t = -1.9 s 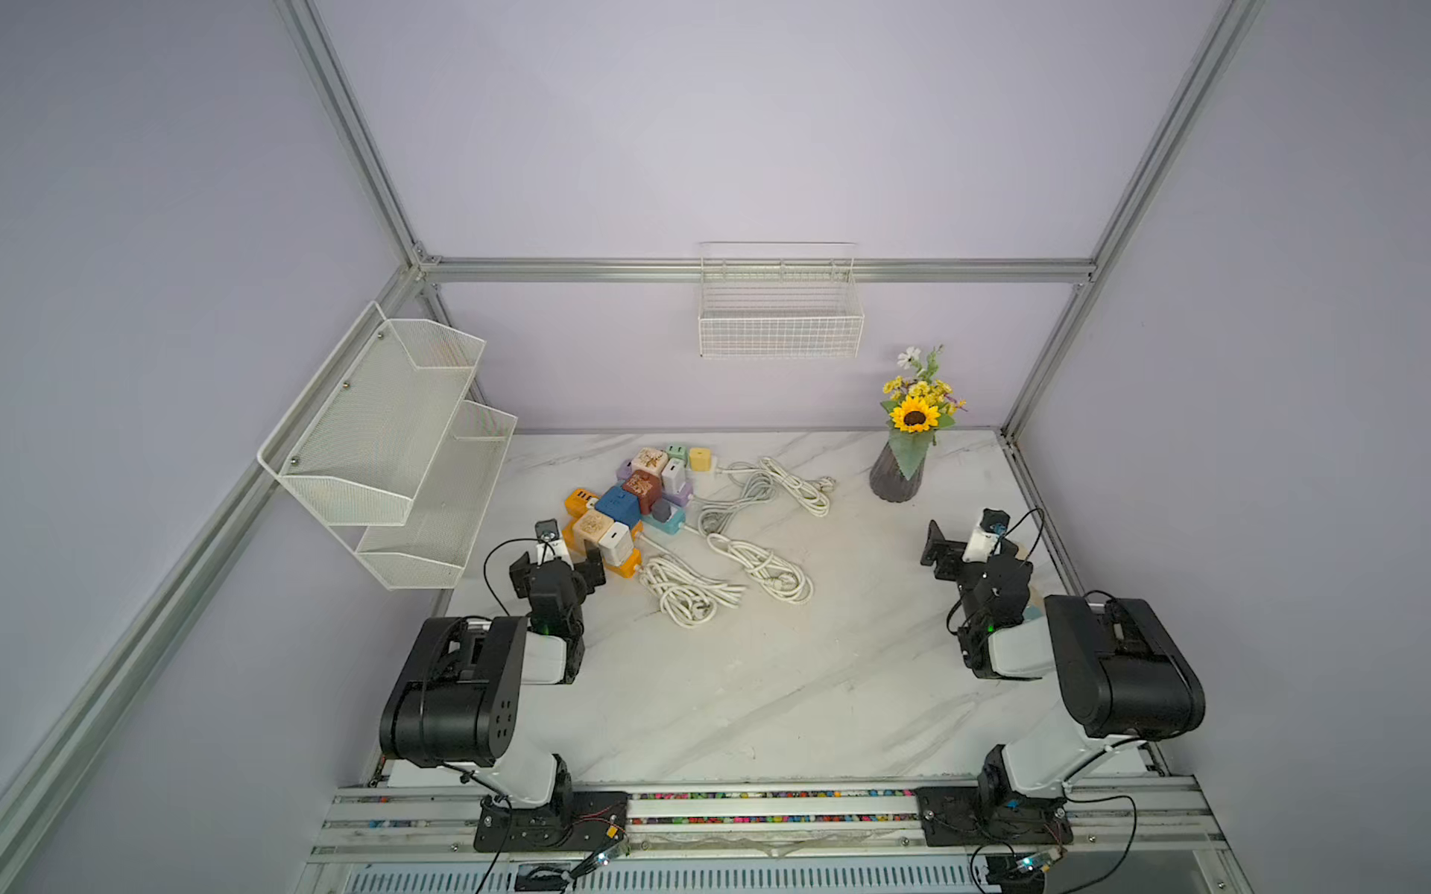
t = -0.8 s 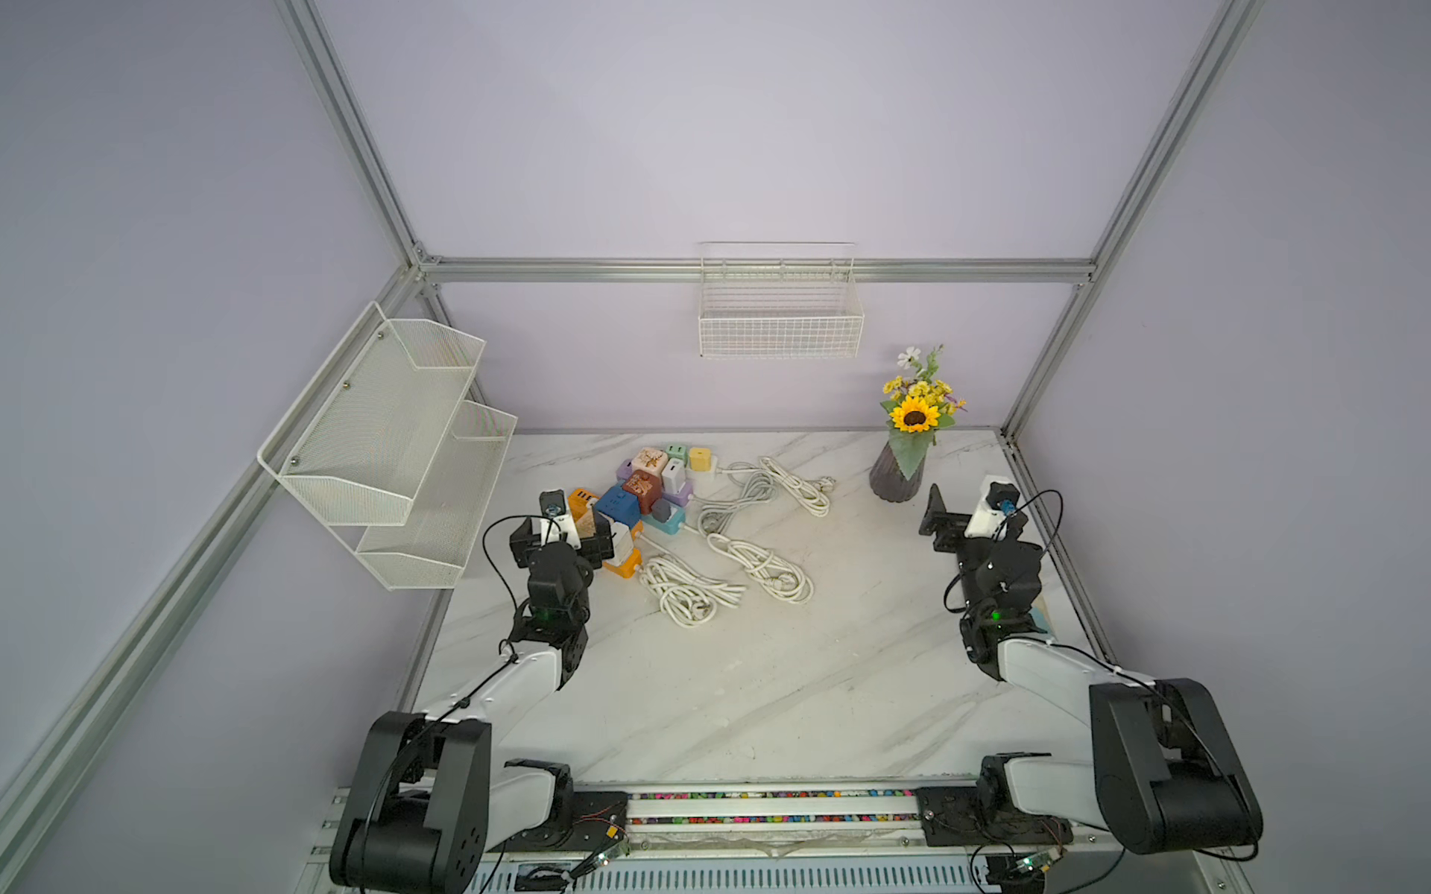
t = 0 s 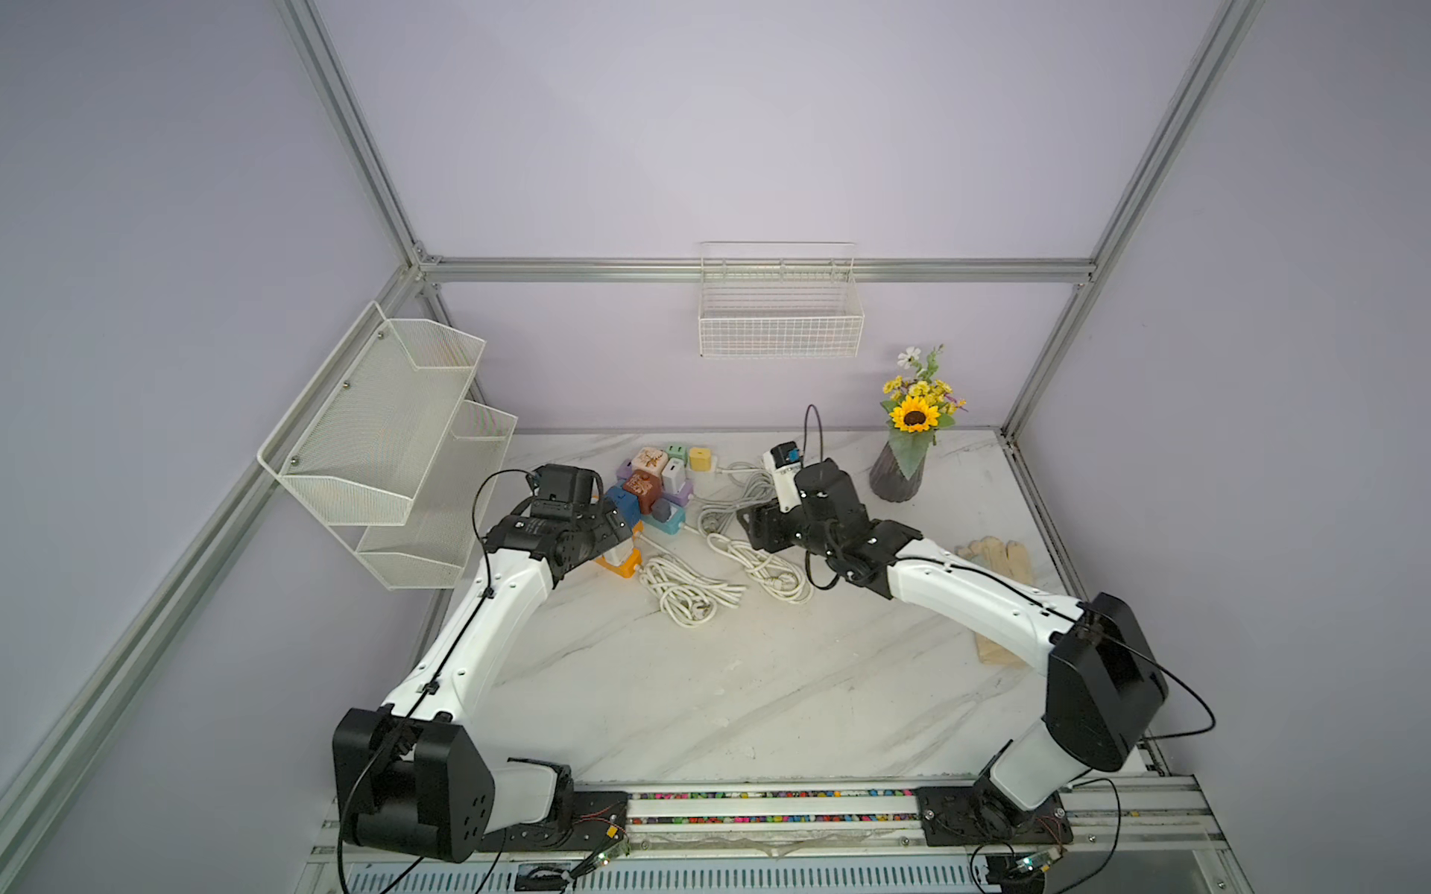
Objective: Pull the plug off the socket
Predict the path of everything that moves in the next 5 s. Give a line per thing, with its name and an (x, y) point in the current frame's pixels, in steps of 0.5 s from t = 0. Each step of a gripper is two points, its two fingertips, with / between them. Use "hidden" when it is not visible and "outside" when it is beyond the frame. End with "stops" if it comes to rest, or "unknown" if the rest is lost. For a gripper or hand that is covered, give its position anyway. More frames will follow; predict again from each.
white plug adapter: (617, 543) (617, 543) (617, 543) (637, 564) (656, 584) (669, 595) (678, 601) (686, 606) stops
beige cube plug adapter: hidden (595, 532) (595, 532) (613, 551) (632, 571) (645, 582) (653, 587) (662, 592) (655, 599) stops
orange power strip: (604, 548) (604, 548) (604, 548) (621, 566) (639, 585) (651, 596) (659, 602) (666, 608) stops
robot's left gripper: (563, 553)/(615, 522) (556, 606)/(607, 568) (550, 614)/(598, 575) (549, 615)/(598, 576) (559, 614)/(601, 571) (579, 629)/(608, 583) (613, 617)/(635, 574) (628, 613)/(644, 579) (630, 618)/(641, 593) stops
robot's right gripper: (738, 514)/(772, 503) (639, 570)/(667, 549) (642, 598)/(666, 579) (646, 598)/(664, 583) (692, 628)/(703, 616) (726, 648)/(735, 636) (729, 659)/(750, 629) (717, 646)/(739, 616) (680, 636)/(699, 600) (673, 632)/(690, 596) (672, 626)/(685, 597)

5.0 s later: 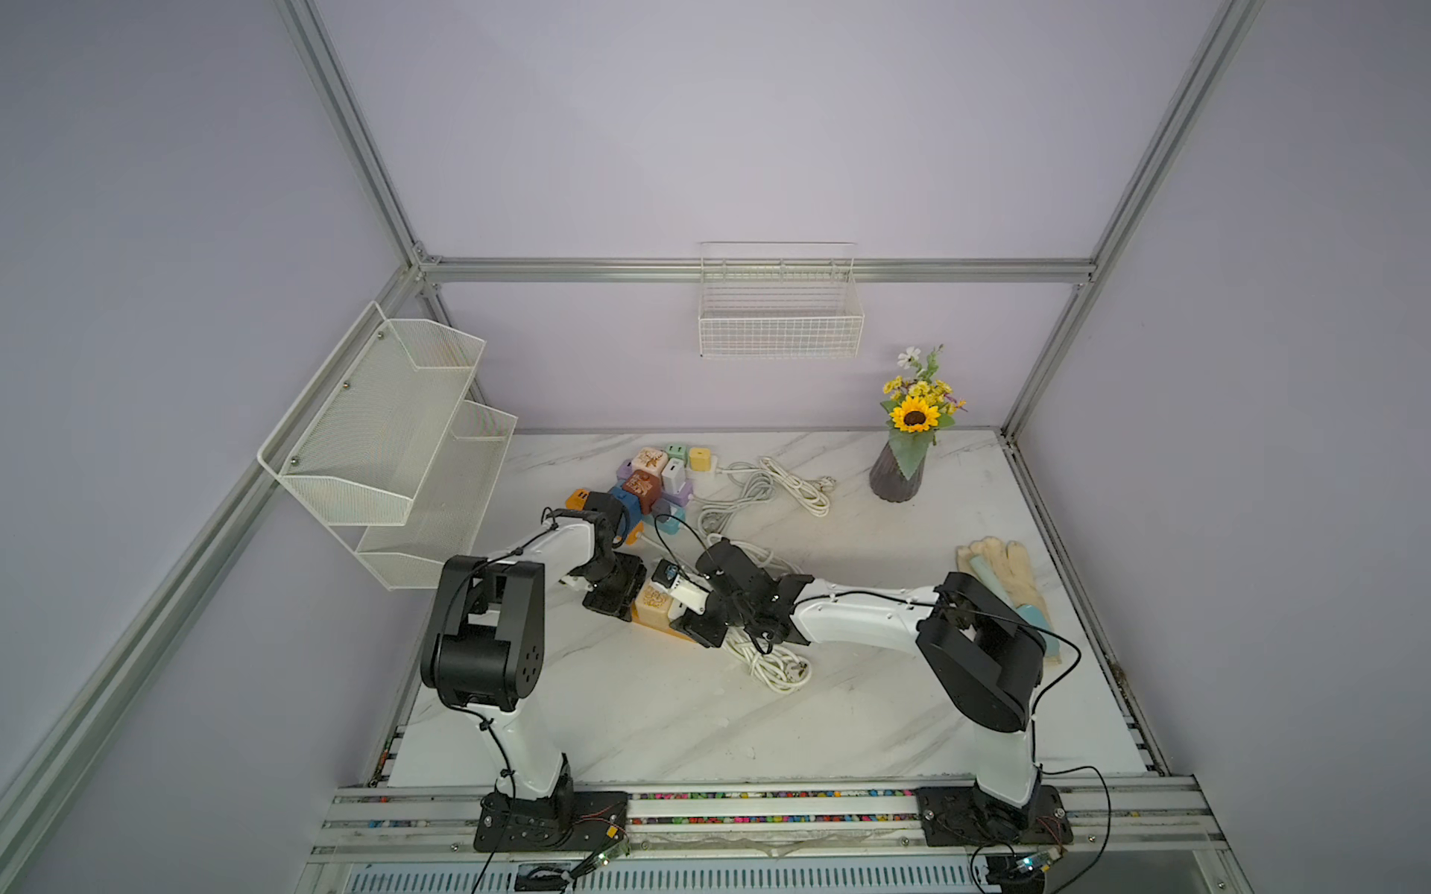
white plug adapter: (682, 612) (683, 617) (689, 619) (696, 622) (701, 625) (706, 616) (723, 604) (770, 653) (823, 706) (857, 729) (863, 725)
beige cube plug adapter: (655, 606) (656, 608) (661, 612) (667, 614) (672, 616) (673, 617) (675, 619) (694, 621) (745, 620) (786, 618) (794, 617)
orange power strip: (664, 617) (665, 624) (671, 627) (678, 630) (683, 632) (686, 634) (686, 633) (704, 634) (753, 633) (791, 631) (798, 630)
robot's left gripper: (629, 620)/(640, 596) (628, 627)/(639, 603) (632, 631)/(643, 607) (640, 631)/(651, 607) (642, 634)/(653, 610) (644, 639)/(656, 615) (639, 637)/(650, 612) (655, 640)/(664, 615) (710, 643)/(716, 617) (758, 635)/(763, 609) (760, 635)/(765, 608)
robot's right gripper: (672, 626)/(685, 597) (674, 632)/(687, 603) (680, 635)/(693, 606) (689, 633)/(703, 604) (690, 638)/(703, 607) (696, 636)/(710, 609) (704, 614)/(720, 585) (757, 652)/(781, 632) (807, 704)/(838, 694) (843, 728)/(877, 723) (844, 723)/(878, 718)

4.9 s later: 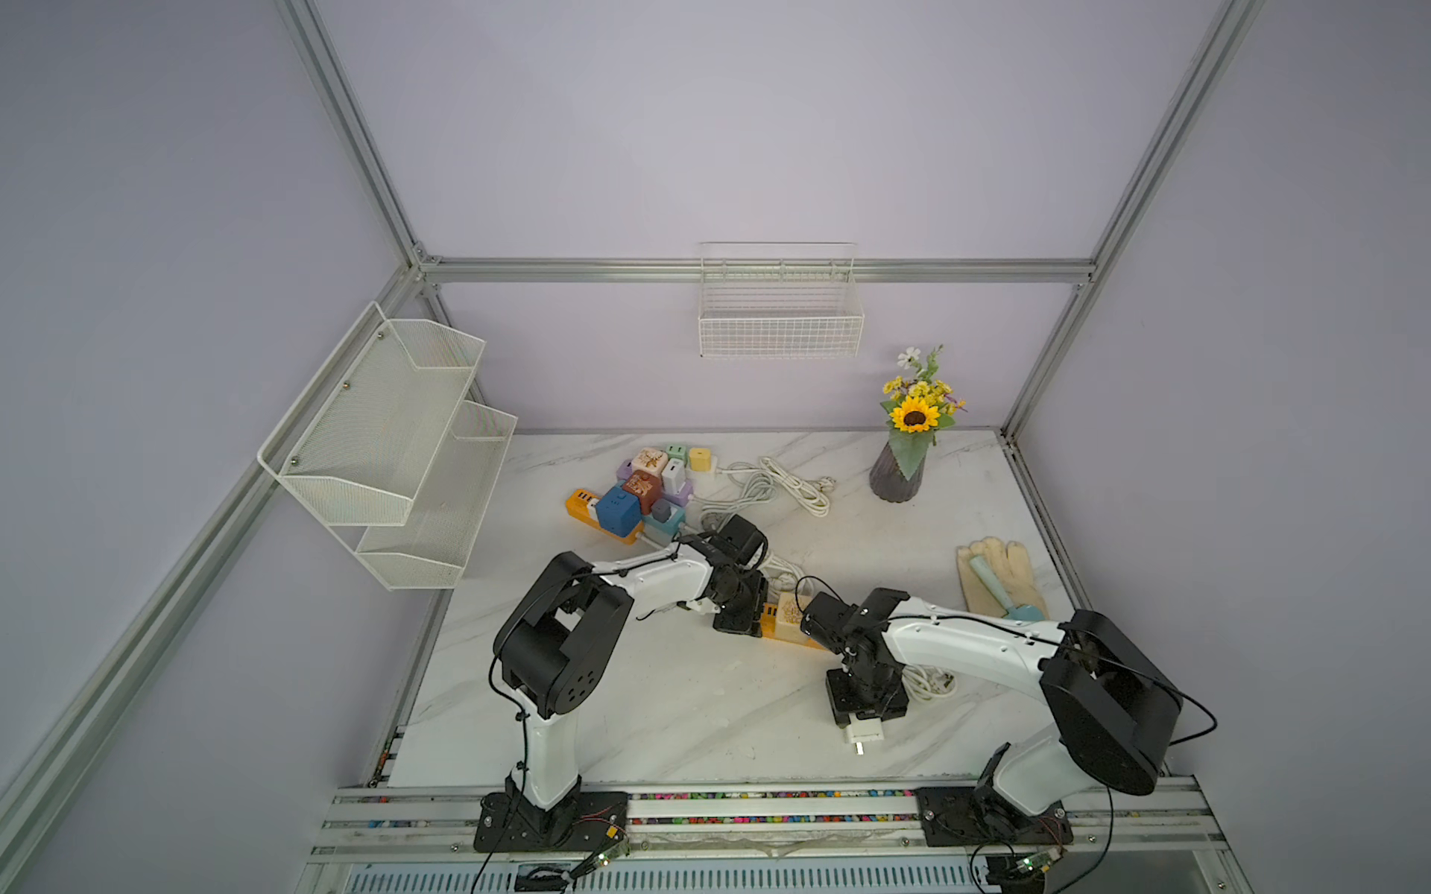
beige cube plug adapter: (794, 617) (794, 617) (794, 617) (794, 617) (794, 617) (794, 617) (794, 619) (794, 619) (788, 603) (800, 638) (821, 702)
robot's right gripper: (844, 723)/(879, 719) (828, 699)/(876, 691) (794, 648)/(830, 613) (794, 643)/(812, 599) (786, 635)/(796, 603) (787, 636)/(795, 604) (788, 637)/(796, 606) (788, 641)/(798, 611) (779, 621)/(790, 591) (793, 635)/(813, 615) (803, 712)/(835, 708)

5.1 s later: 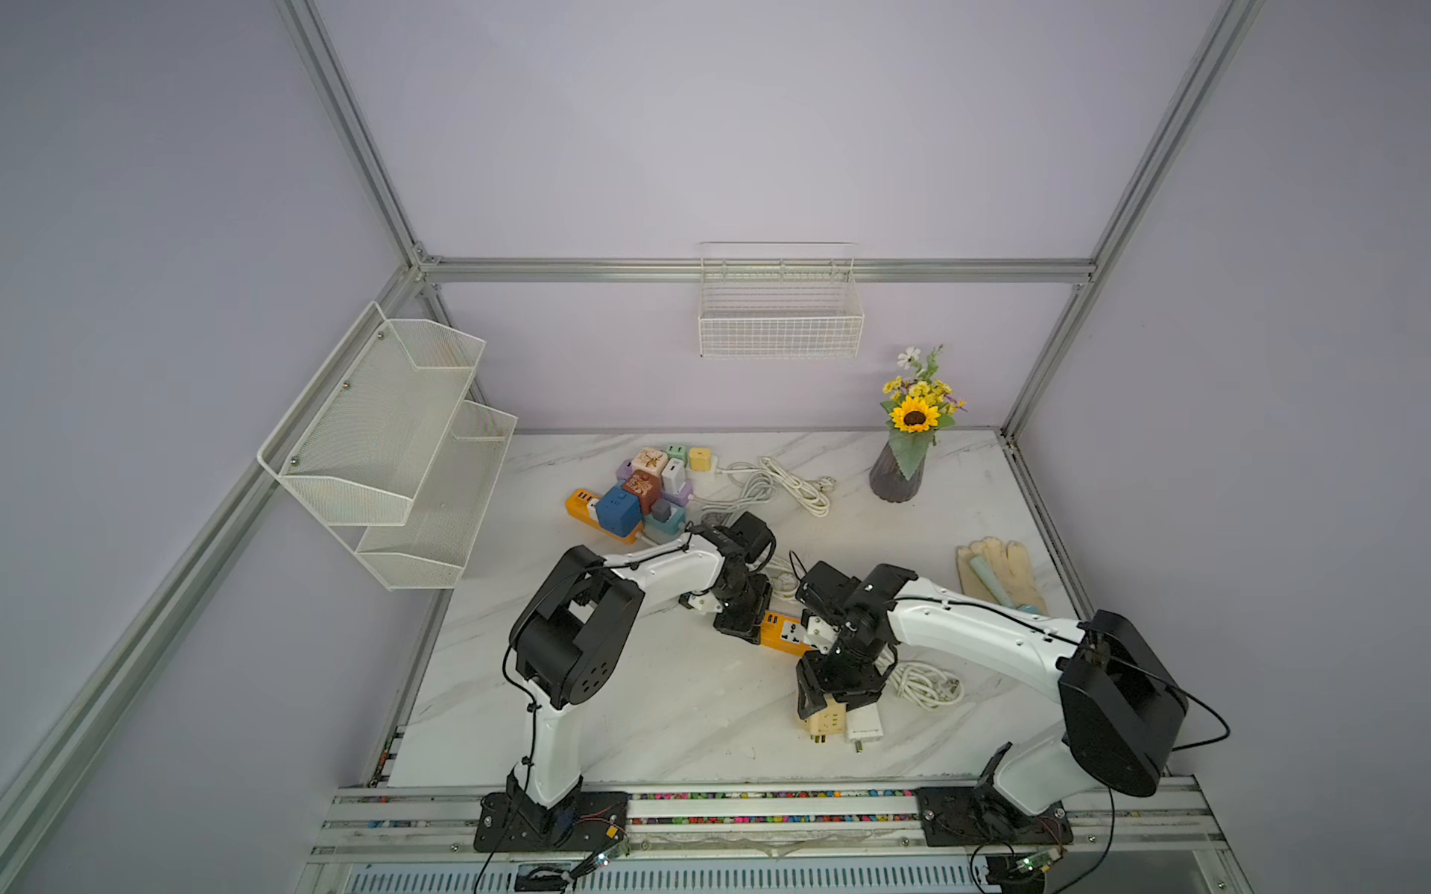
orange power strip: (798, 639) (798, 639) (795, 639) (791, 639) (791, 641) (809, 641) (830, 612) stops
robot's left gripper: (756, 640)/(763, 615) (754, 640)/(762, 615) (752, 639)/(761, 614) (746, 643)/(758, 612) (744, 651)/(759, 622) (752, 668)/(768, 639) (737, 680)/(756, 651) (620, 569)/(642, 531) (558, 560)/(583, 519) stops
robot's right gripper: (803, 714)/(837, 711) (795, 714)/(830, 714) (788, 714)/(832, 713) (800, 681)/(850, 684) (860, 675)/(897, 683) (879, 638)/(913, 642) (884, 598)/(916, 602) (837, 580)/(873, 580) (695, 575)/(721, 555) (660, 588)/(688, 559) (672, 587)/(686, 568)

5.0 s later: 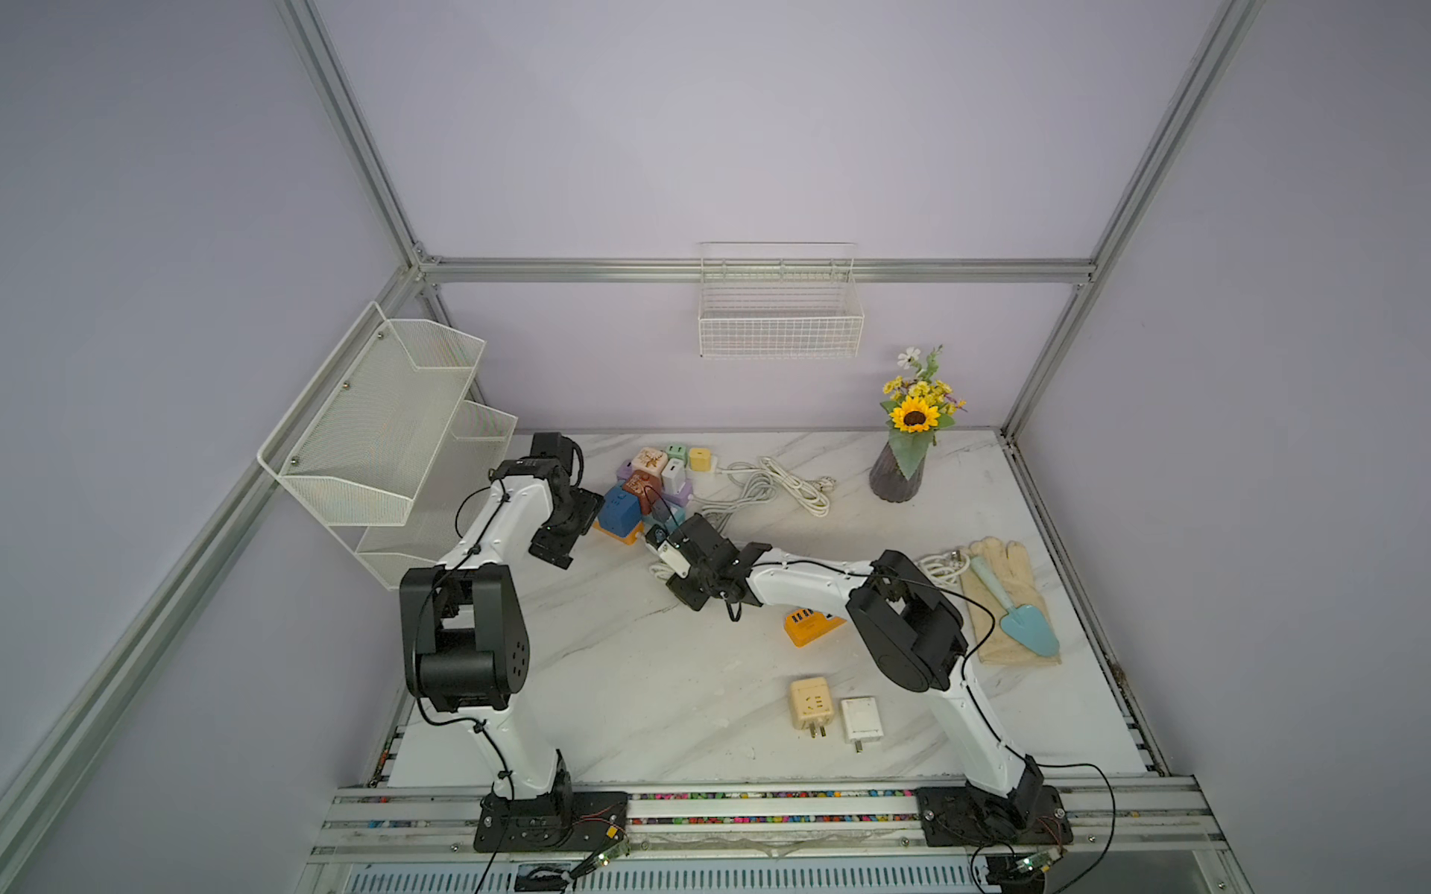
blue cube plug adapter: (619, 510) (628, 527) (679, 565) (724, 595) (737, 603) (740, 612) (737, 625) (741, 639) (748, 643) stops
orange power strip: (608, 519) (622, 532) (668, 571) (710, 597) (721, 605) (722, 615) (717, 633) (721, 646) (726, 652) stops
robot's left gripper: (568, 559)/(592, 517) (564, 560)/(589, 514) (584, 601)/(605, 550) (650, 609)/(670, 560) (684, 610)/(707, 565) (686, 613)/(700, 585) (674, 644)/(683, 619) (680, 658)/(688, 632) (686, 663)/(692, 637) stops
robot's right gripper: (672, 587)/(686, 568) (684, 602)/(690, 592) (739, 638)/(744, 627) (791, 678)/(796, 668) (801, 683)/(806, 674) (807, 681)/(812, 672) (819, 665)/(826, 656) (839, 667)/(850, 653) (810, 642)/(834, 611) (769, 662)/(780, 613) (747, 668)/(756, 627)

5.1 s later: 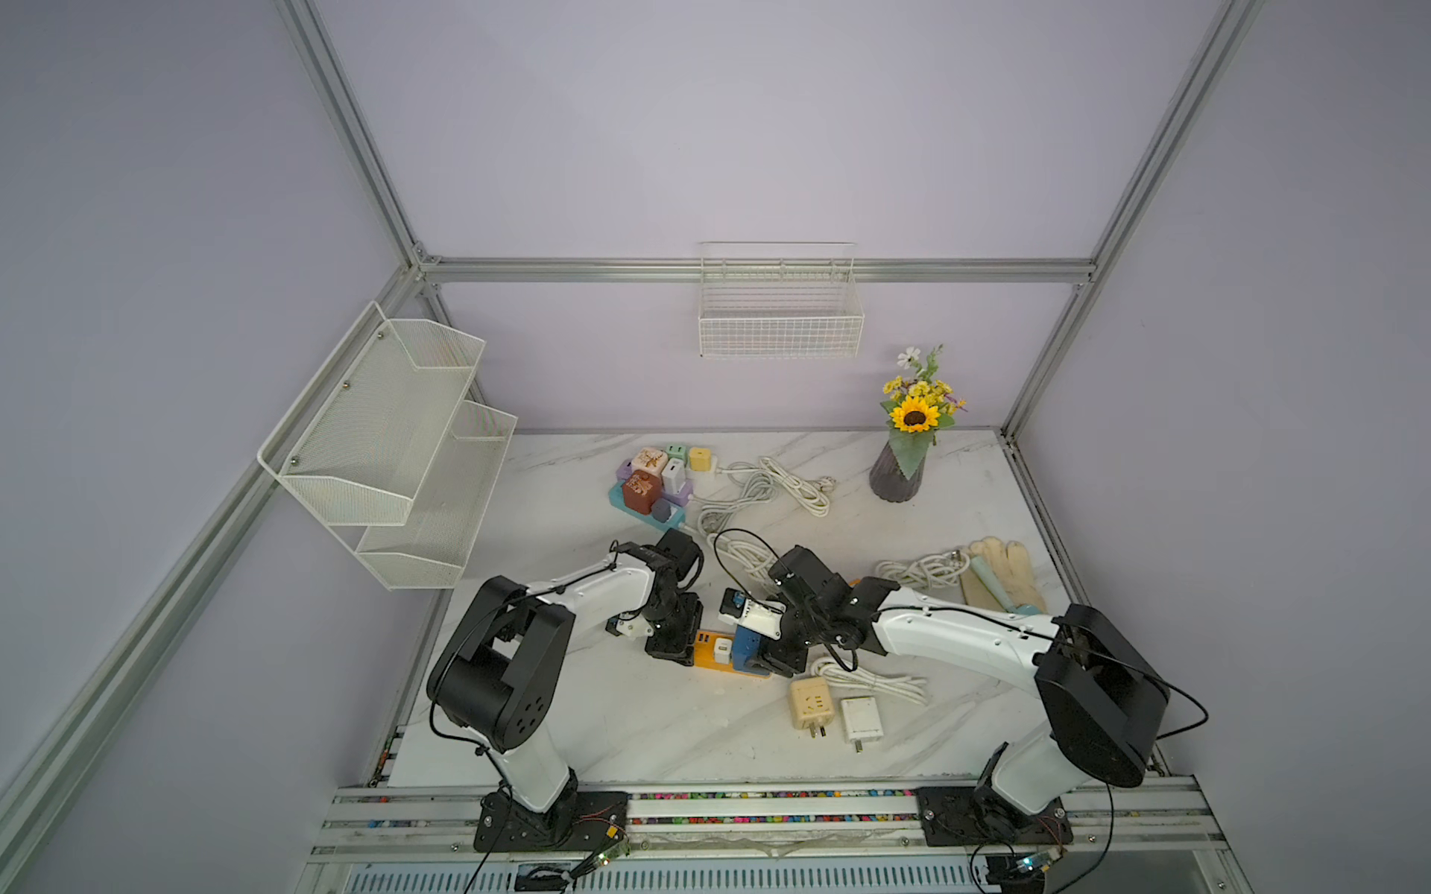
blue cube plug adapter: (751, 646) (753, 646) (756, 646) (759, 644) (758, 634) (754, 650) (759, 696) stops
robot's right gripper: (748, 664)/(755, 631) (748, 665)/(755, 631) (752, 665)/(761, 632) (753, 663)/(763, 629) (756, 654)/(765, 620) (750, 650)/(760, 618) (751, 713)/(776, 692) (750, 717)/(786, 707) (743, 715)/(787, 704) (737, 697)/(783, 683) (770, 680)/(792, 636)

